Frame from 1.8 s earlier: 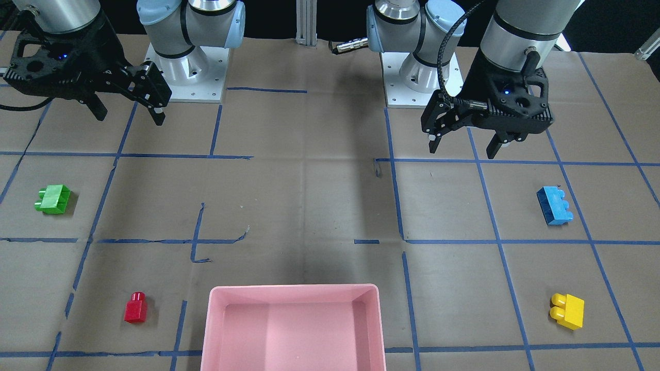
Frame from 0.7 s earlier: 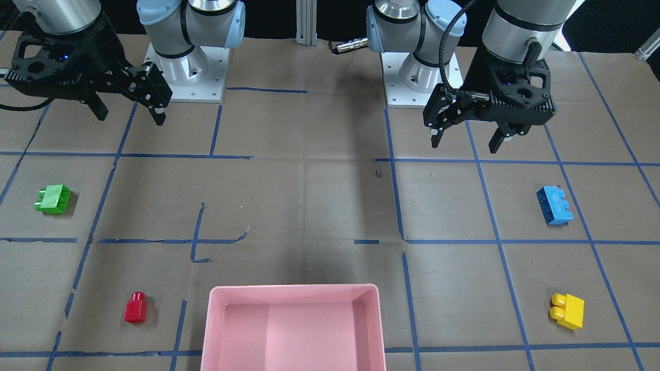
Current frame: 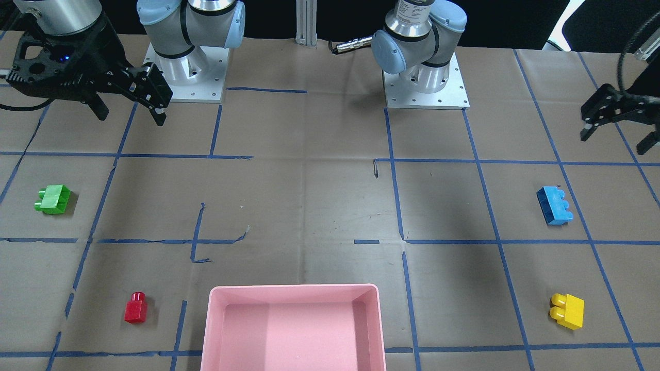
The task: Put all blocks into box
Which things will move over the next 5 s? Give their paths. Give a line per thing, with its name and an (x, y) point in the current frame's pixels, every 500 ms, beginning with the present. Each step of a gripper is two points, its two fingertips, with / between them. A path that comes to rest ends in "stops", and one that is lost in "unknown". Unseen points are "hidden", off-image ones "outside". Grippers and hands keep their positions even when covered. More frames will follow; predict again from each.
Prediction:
blue block: (555, 205) (555, 205) (555, 205) (555, 205) (555, 205) (555, 205) (555, 205) (555, 205) (556, 206) (565, 208) (590, 213)
robot's left gripper: (630, 152)/(578, 140) outside/(618, 129) (651, 153)/(611, 149) (624, 181)/(591, 181) (597, 198)/(566, 200) (580, 204)/(552, 206) (572, 208)/(545, 210) (572, 210)/(546, 212) (568, 213)/(549, 214) (577, 213)/(558, 215) (627, 205)/(604, 205)
robot's right gripper: (161, 122)/(108, 117) (161, 122)/(108, 116) (162, 122)/(110, 117) (162, 122)/(110, 117) (162, 122)/(110, 117) (164, 125)/(112, 119) (145, 139)/(94, 136) (72, 150)/(23, 147) (45, 171)/(1, 166) (50, 184)/(13, 178) (52, 200)/(18, 194)

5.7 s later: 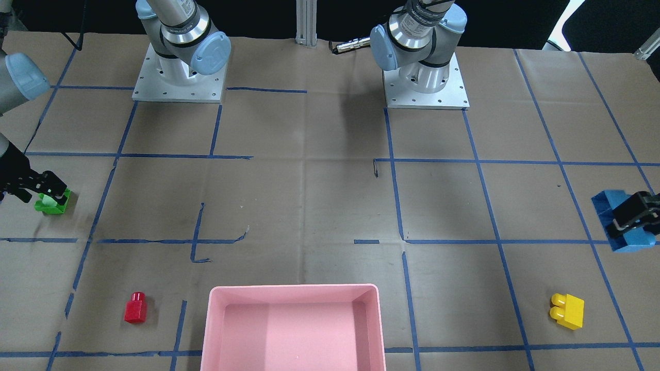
blue block: (623, 221) hidden hidden hidden hidden (338, 358) stops
green block: (54, 199) (53, 199) (53, 200) (53, 200) (52, 201) (38, 195) (23, 186) (7, 175) (108, 194) (167, 249) (221, 299)
robot's left gripper: (640, 234)/(609, 235) (539, 301)/(502, 301) (403, 328)/(366, 328) (364, 342)/(331, 341) (359, 356)/(326, 355) (381, 355)/(327, 356) (479, 330)/(421, 332) (609, 305)/(554, 305) outside/(620, 273) (659, 299)/(610, 276) (631, 319)/(585, 297)
robot's right gripper: (61, 203)/(28, 200) (59, 205)/(23, 204) (66, 203)/(29, 203) (66, 200)/(29, 199) (67, 199)/(33, 199) (57, 196)/(32, 196) (22, 178)/outside (22, 174)/outside (122, 191)/(90, 194) (203, 254)/(170, 259) (274, 330)/(241, 337)

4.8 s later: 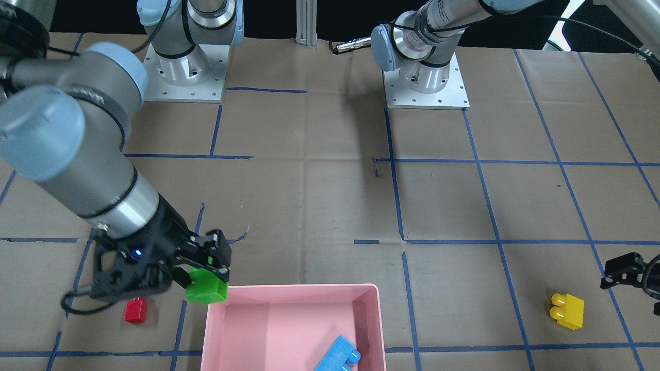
green block: (206, 285) (251, 327) (296, 369) stops
yellow block: (567, 310) (567, 310) (567, 310) (567, 311) (567, 313) (568, 314) (598, 320) (627, 327) (570, 333) (469, 338) (368, 344)
red block: (136, 307) (136, 307) (136, 307) (136, 307) (136, 307) (136, 307) (136, 307) (136, 307) (127, 298) (114, 285) (100, 271)
robot's left gripper: (642, 316)/(595, 294) (605, 317)/(563, 297) (592, 315)/(552, 296) (586, 314)/(548, 296) (581, 312)/(549, 297) (581, 314)/(554, 301) (587, 315)/(561, 305) (644, 327)/(611, 315) (632, 336)/(598, 329) (505, 334)/(474, 339) (385, 328)/(354, 336)
robot's right gripper: (257, 312)/(224, 319) (286, 350)/(252, 358) (295, 346)/(243, 359) (239, 330)/(184, 339) (147, 286)/(96, 284) (140, 294)/(96, 291) (149, 308)/(107, 305) (151, 308)/(114, 306) (143, 305)/(127, 304) (109, 291)/(90, 292) (116, 270)/(95, 273)

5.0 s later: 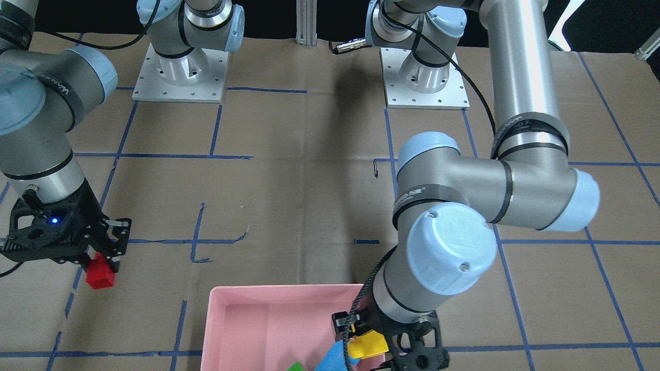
yellow block: (368, 344) (343, 350) (319, 343) (296, 330) stops
red block: (100, 271) (177, 302) (226, 318) (263, 326) (243, 333) (236, 335) stops
robot's left gripper: (385, 328)/(354, 336) (350, 335)/(320, 343) (394, 334)/(345, 342) (489, 297)/(436, 301) (500, 215)/(447, 216) (490, 178)/(437, 177) (484, 169)/(432, 168) stops
robot's right gripper: (116, 270)/(95, 273) (195, 290)/(178, 298) (241, 315)/(225, 325) (271, 306)/(239, 328) (268, 298)/(227, 327) (219, 250)/(172, 270) (194, 154)/(144, 164) (195, 101)/(146, 102) (216, 92)/(167, 88) (220, 92)/(172, 89) (208, 104)/(159, 99)

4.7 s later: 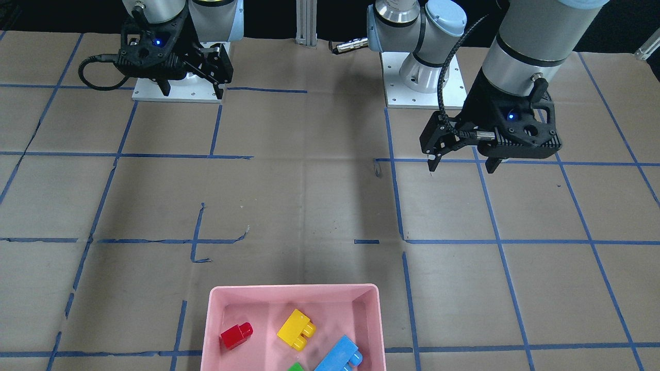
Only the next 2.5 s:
robot's right gripper: (218, 97)/(170, 93) (200, 106)/(151, 100) (194, 109)/(145, 103) (192, 110)/(143, 104) (189, 109)/(139, 102) (176, 116)/(124, 106)

